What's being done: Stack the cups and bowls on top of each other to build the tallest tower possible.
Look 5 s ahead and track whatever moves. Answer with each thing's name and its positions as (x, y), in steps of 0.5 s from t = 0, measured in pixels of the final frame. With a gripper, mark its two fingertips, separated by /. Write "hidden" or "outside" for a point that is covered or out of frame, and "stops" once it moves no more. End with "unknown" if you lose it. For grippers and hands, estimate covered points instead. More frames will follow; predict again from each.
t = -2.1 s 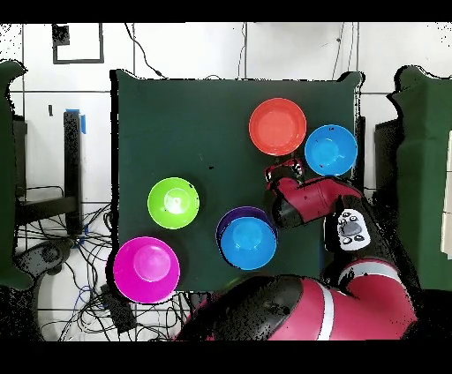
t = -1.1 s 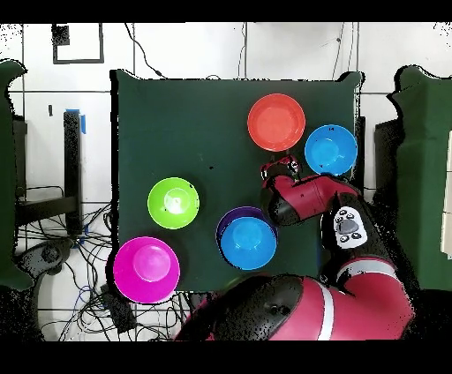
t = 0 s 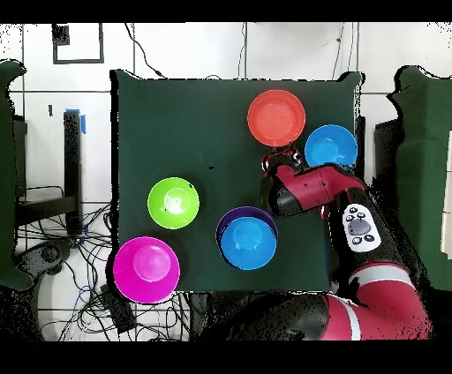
gripper: (276, 148)/(289, 144) (273, 147)/(286, 143) (267, 148)/(279, 143) (261, 147)/(273, 142) (258, 147)/(270, 141) (255, 148)/(265, 140) (254, 151)/(264, 143) (251, 152)/(260, 143) (248, 152)/(257, 143) (245, 153)/(254, 144) (244, 153)/(252, 144)

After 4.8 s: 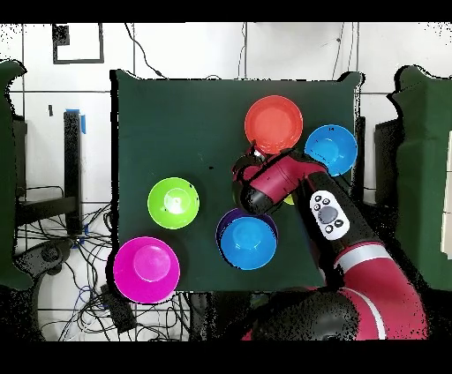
red bowl: (273, 124) (274, 125) (274, 125) (274, 125) (274, 125) (274, 125) (274, 125) (291, 127) (287, 124) stops
gripper: (244, 154)/(252, 144) (245, 152)/(253, 142) (248, 153)/(257, 144) (255, 155)/(264, 146) (262, 154)/(271, 145) (267, 152)/(276, 143) (271, 153)/(280, 144) (275, 150)/(276, 148) (275, 150)/(275, 150) (274, 149)/(274, 149) (271, 141)/(271, 141)

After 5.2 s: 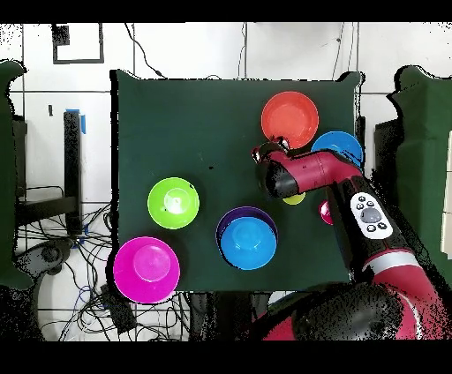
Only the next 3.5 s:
red bowl: (290, 120) (283, 119) (277, 117) (274, 116) (272, 115) (271, 118) (266, 120) (264, 125)
gripper: (268, 138)/(268, 138) (258, 134)/(258, 134) (251, 131)/(251, 131) (250, 129)/(250, 129) (249, 125)/(249, 125) (247, 125)/(247, 125) (242, 126)/(242, 126) (241, 131)/(241, 131)

